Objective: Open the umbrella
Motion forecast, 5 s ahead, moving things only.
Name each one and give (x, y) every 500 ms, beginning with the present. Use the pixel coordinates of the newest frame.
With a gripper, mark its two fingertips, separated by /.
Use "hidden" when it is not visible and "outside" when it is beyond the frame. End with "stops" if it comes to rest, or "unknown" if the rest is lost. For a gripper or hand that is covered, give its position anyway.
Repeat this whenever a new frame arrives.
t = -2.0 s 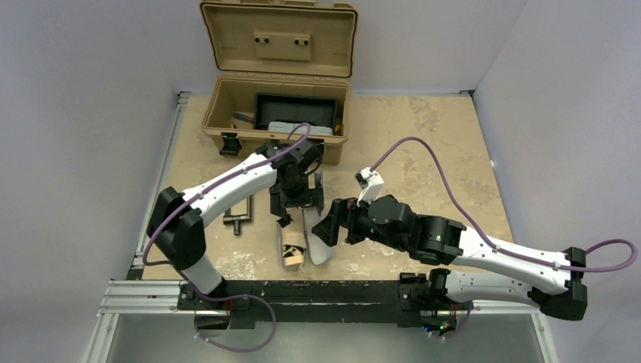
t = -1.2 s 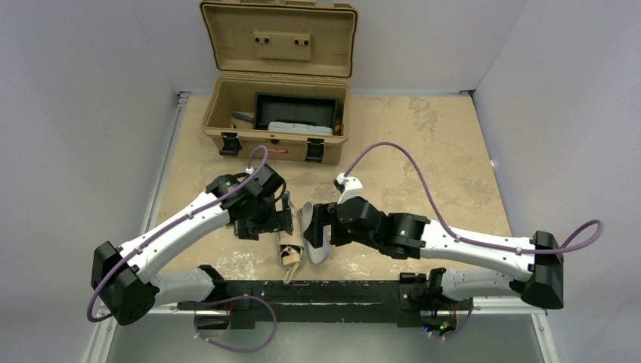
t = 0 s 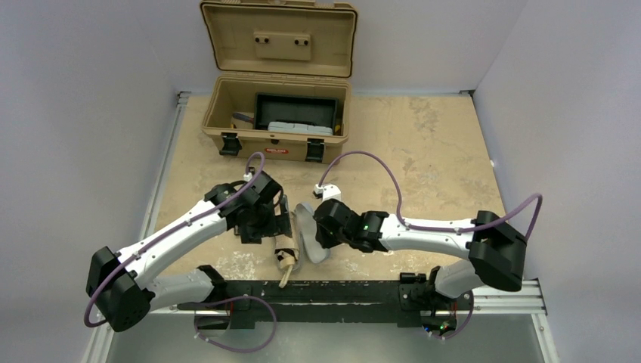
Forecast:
beige and black folding umbrella: (286, 239) (281, 236) (280, 236) (281, 236) (279, 235) (270, 228) (261, 225) (262, 223) (284, 204) (309, 187) (312, 184)
grey clamshell case: (302, 233) (307, 227) (313, 221) (336, 199) (380, 155) (409, 116) (404, 130) (394, 158) stops
robot's left gripper: (261, 241)/(289, 235) (266, 240)/(293, 234) (264, 244)/(292, 238) (266, 249)/(292, 242) (281, 250)/(288, 248) (268, 243)/(277, 241) (257, 244)/(267, 243) (257, 242)/(266, 242) (281, 226)/(289, 227) (307, 212)/(313, 212) (310, 210)/(316, 210)
robot's right gripper: (317, 237)/(319, 236) (317, 228)/(319, 228) (326, 226)/(327, 225) (355, 196)/(356, 196) (395, 165)/(396, 166) (419, 127)/(420, 128) (410, 143)/(411, 144) (395, 146)/(412, 167) (345, 155)/(365, 165) (308, 154)/(318, 152) (296, 161)/(298, 160)

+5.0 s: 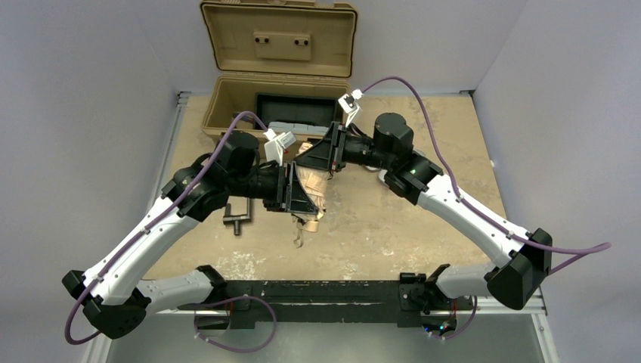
beige and black folding umbrella: (312, 183) (315, 181) (316, 166) (317, 162) (316, 160) (311, 161) (308, 157) stops
robot's left gripper: (310, 210)/(316, 209) (293, 204)/(310, 207) (307, 193)/(315, 195) (326, 181)/(327, 183) (329, 185)/(330, 185) (318, 184)/(322, 184) (312, 176)/(317, 176) stops
robot's right gripper: (296, 160)/(298, 160) (296, 151)/(300, 151) (298, 135)/(299, 136) (298, 133)/(299, 133) (298, 133)/(299, 133) (316, 129)/(333, 136) (324, 139)/(337, 145) (320, 147)/(332, 153) (320, 152)/(325, 154) (322, 154)/(323, 155) (331, 158)/(332, 158)

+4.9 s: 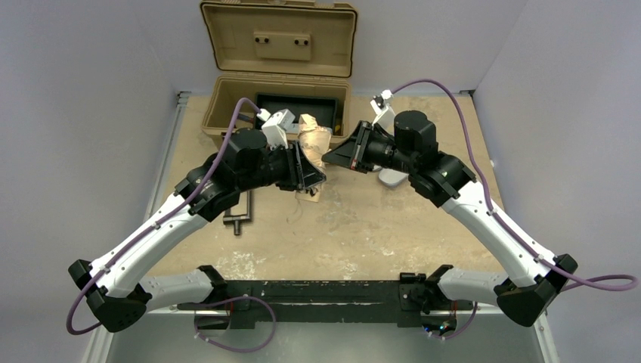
beige and black folding umbrella: (312, 154) (309, 151) (308, 146) (329, 153) (346, 152) (359, 115) (359, 117) (354, 115) (351, 116) (351, 105) (349, 115)
robot's left gripper: (318, 175)/(324, 176) (317, 172)/(322, 173) (315, 171)/(320, 172) (340, 177)/(342, 178) (344, 172)/(351, 175) (277, 168)/(301, 176) (305, 152)/(329, 174) (333, 147)/(356, 173) (341, 147)/(354, 163) (314, 179)/(324, 195) (290, 193)/(311, 218)
robot's right gripper: (325, 157)/(326, 157) (341, 166)/(342, 166) (334, 150)/(354, 149) (328, 123)/(341, 122) (332, 124)/(335, 123) (355, 81)/(363, 81) (353, 83)/(359, 81) (347, 80)/(354, 80) (344, 82)/(350, 81) (353, 58)/(360, 59) (348, 70)/(355, 72)

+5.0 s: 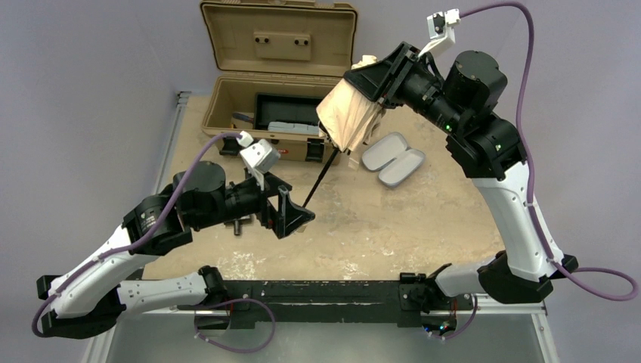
beige and black folding umbrella: (349, 115) (349, 108) (374, 92) (370, 140) (391, 149) (391, 88) (402, 85) (413, 70) (404, 61) (398, 59) (391, 58)
robot's left gripper: (292, 188)/(313, 214) (314, 192)/(324, 203) (298, 235)/(304, 243) (297, 253)/(302, 259) (324, 227)/(325, 226) (343, 189)/(344, 189) (354, 192)/(355, 192) (356, 199)/(358, 200) (330, 172)/(349, 182) (366, 170)/(373, 175) (394, 184)/(392, 189)
robot's right gripper: (348, 72)/(355, 74) (348, 68)/(354, 69) (390, 34)/(395, 36) (394, 45)/(410, 53) (411, 47)/(435, 59) (408, 88)/(424, 102) (393, 82)/(403, 95) (387, 86)/(388, 88) (377, 93)/(377, 94) (376, 93)/(375, 93) (376, 82)/(375, 82)

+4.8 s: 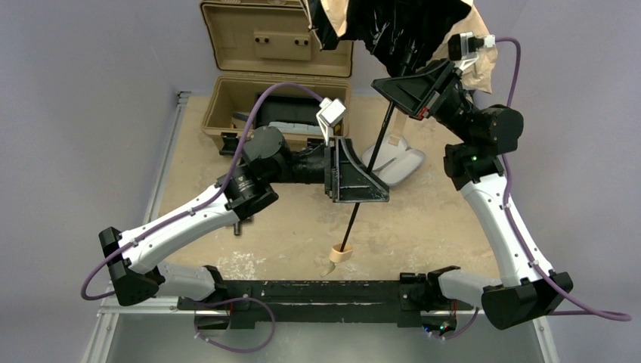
beige and black folding umbrella: (398, 57) (378, 60) (360, 62) (361, 88) (363, 108) (349, 144) (341, 179) (357, 179) (369, 175) (369, 169) (366, 164)
robot's left gripper: (388, 187)/(388, 193) (401, 182)/(401, 182) (365, 179)/(367, 179) (334, 179)/(335, 179) (327, 199)/(329, 199) (312, 237)/(313, 236) (305, 247)/(307, 246) (334, 232)/(336, 231) (341, 228)/(343, 227) (340, 227)/(342, 226) (334, 242)/(336, 242)
robot's right gripper: (375, 82)/(374, 82) (379, 87)/(377, 87) (371, 86)/(366, 90) (376, 81)/(391, 96) (410, 69)/(420, 78) (422, 70)/(429, 75) (413, 75)/(437, 87) (406, 107)/(423, 115) (370, 138)/(384, 147) (363, 143)/(364, 144) (375, 88)/(376, 89)

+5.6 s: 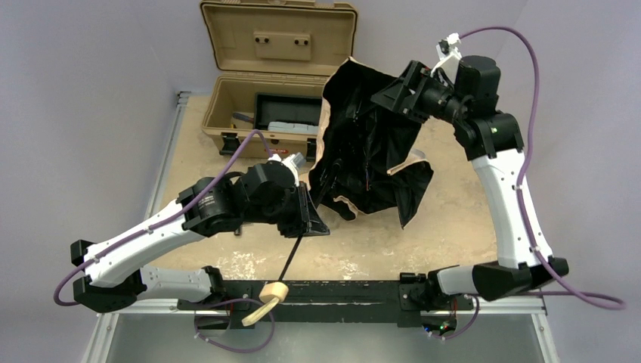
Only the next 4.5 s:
beige and black folding umbrella: (363, 157) (362, 147) (361, 134) (360, 125) (359, 124) (365, 119) (371, 113) (391, 89) (400, 59) (440, 30)
robot's left gripper: (326, 230)/(328, 230) (335, 215)/(337, 215) (344, 209)/(345, 209) (348, 205)/(350, 204) (350, 198)/(352, 197) (354, 195)/(356, 194) (362, 187)/(363, 186) (370, 183)/(372, 182) (372, 170)/(373, 169) (373, 175)/(375, 175)
robot's right gripper: (373, 97)/(391, 105) (365, 133)/(374, 146) (358, 134)/(359, 149) (352, 132)/(354, 141) (349, 130)/(351, 140) (346, 126)/(347, 132) (357, 109)/(357, 113) (371, 88)/(370, 91) (375, 60)/(375, 62) (411, 17)/(411, 21)

